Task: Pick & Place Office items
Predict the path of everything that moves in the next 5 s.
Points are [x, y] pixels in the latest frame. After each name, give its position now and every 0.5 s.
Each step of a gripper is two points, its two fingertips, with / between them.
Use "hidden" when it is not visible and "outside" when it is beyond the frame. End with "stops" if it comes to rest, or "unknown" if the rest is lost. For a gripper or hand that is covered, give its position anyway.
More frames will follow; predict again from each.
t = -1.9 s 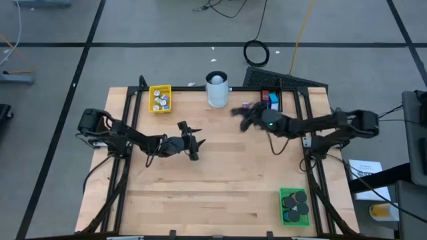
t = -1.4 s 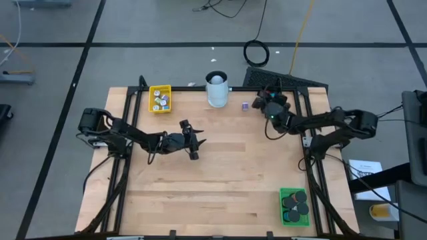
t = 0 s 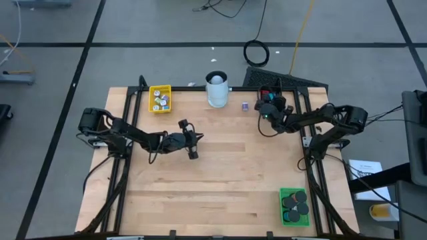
purple glue stick: [245, 107] [245, 107] hidden hidden hidden hidden hidden hidden hidden hidden [222, 136]
robot's left gripper: [203, 134]/[204, 135] [205, 140]/[205, 140] [200, 143]/[200, 143] [200, 143]/[200, 144] [200, 143]/[200, 144] [200, 142]/[200, 142] [199, 137]/[199, 138] [199, 136]/[199, 137] [199, 136]/[199, 137] [199, 137]/[199, 137] [205, 141]/[205, 149]
robot's right gripper: [268, 97]/[273, 98] [259, 96]/[264, 95] [244, 103]/[246, 102] [240, 106]/[249, 104] [241, 107]/[247, 105] [241, 106]/[246, 105] [241, 110]/[246, 108] [237, 113]/[244, 111] [239, 114]/[243, 112] [230, 128]/[233, 123] [221, 138]/[223, 133]

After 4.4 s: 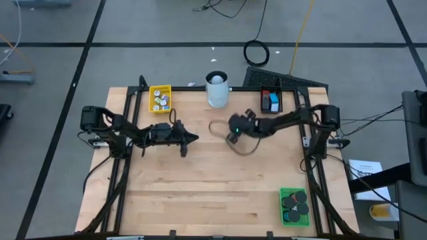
purple glue stick: hidden [223, 135] [218, 140] [215, 142] [212, 142] [208, 138] [204, 134] [179, 113] hidden hidden hidden
robot's left gripper: [198, 137]/[199, 138] [204, 142]/[204, 148] [208, 137]/[209, 147] [212, 139]/[213, 148] [213, 141]/[215, 148] [214, 142]/[215, 148] [212, 139]/[213, 144] [176, 114]/[179, 118] [161, 95]/[165, 98] [159, 97]/[164, 99] [157, 94]/[165, 99]
robot's right gripper: [231, 124]/[235, 120] [222, 136]/[224, 131] [216, 142]/[218, 137] [213, 145]/[215, 140] [213, 145]/[214, 139] [212, 146]/[214, 140] [215, 145]/[219, 135] [219, 143]/[224, 135] [217, 143]/[219, 139] stops

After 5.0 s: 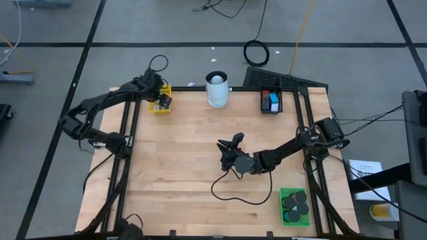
robot's left gripper: [157, 94]/[165, 99] [170, 99]/[172, 100] [178, 116]/[178, 116] [175, 122]/[175, 122] [172, 122]/[172, 122] [167, 121]/[167, 121] [164, 122]/[164, 123] stops
robot's right gripper: [217, 143]/[219, 140] [218, 142]/[219, 139] [228, 139]/[228, 139] [259, 134]/[259, 134] [267, 130]/[267, 130] [268, 126]/[268, 126] stops

